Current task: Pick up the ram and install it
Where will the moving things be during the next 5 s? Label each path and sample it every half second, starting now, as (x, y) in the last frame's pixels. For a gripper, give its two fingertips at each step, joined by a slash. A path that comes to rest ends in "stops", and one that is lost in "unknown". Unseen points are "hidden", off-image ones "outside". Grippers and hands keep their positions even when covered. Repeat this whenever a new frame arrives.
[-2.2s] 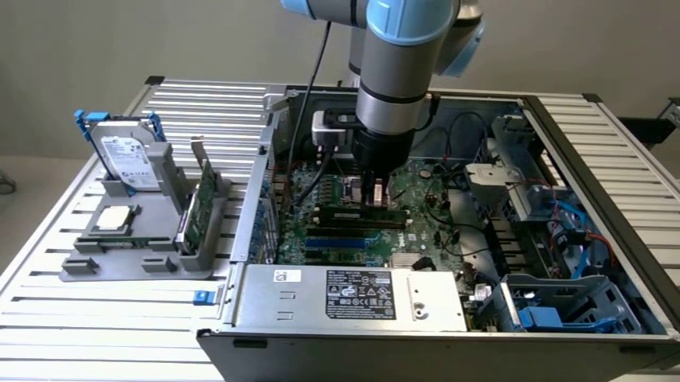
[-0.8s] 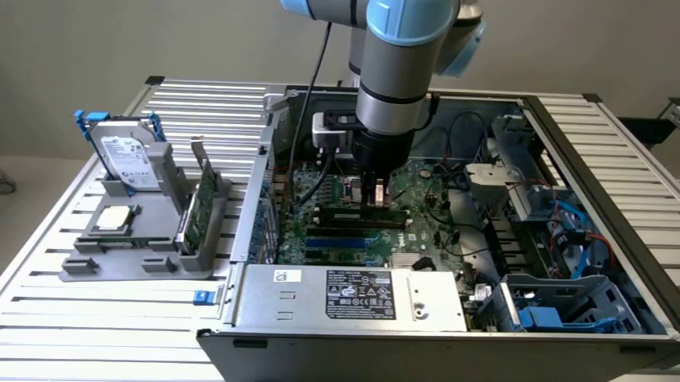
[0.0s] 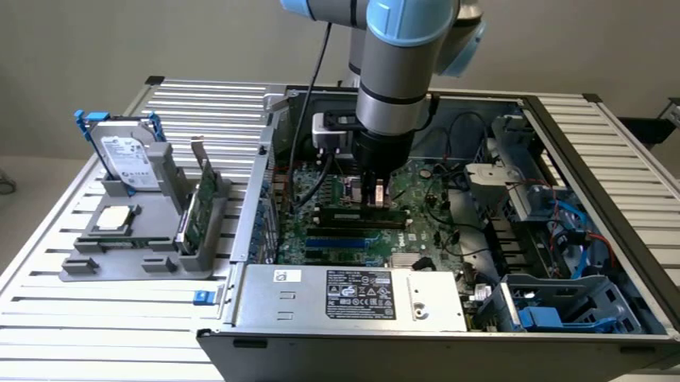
gripper: (366, 213)/(367, 215) (366, 214)/(367, 216) (366, 213)/(366, 217) (364, 205)/(365, 218) (364, 198)/(365, 213) (364, 194)/(366, 204) (365, 199)/(365, 199) stops

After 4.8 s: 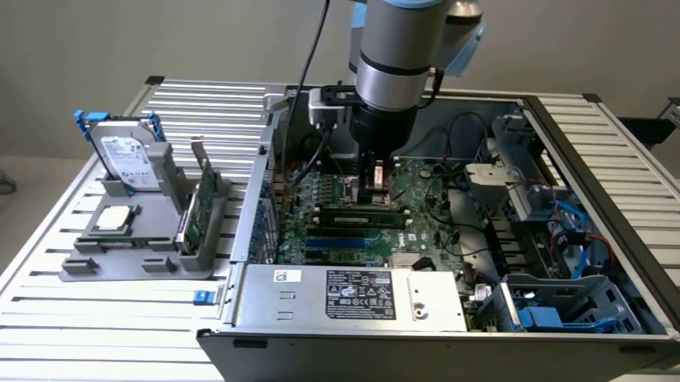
gripper: (364, 200)/(364, 200) (358, 204)/(358, 204) (357, 206)/(357, 206) (356, 207)/(356, 207) (356, 208)/(356, 208) (356, 209)/(356, 210) (356, 210)/(356, 211) (356, 211)/(356, 212) (356, 212)/(356, 212) (356, 208)/(356, 208) (363, 206)/(363, 207)

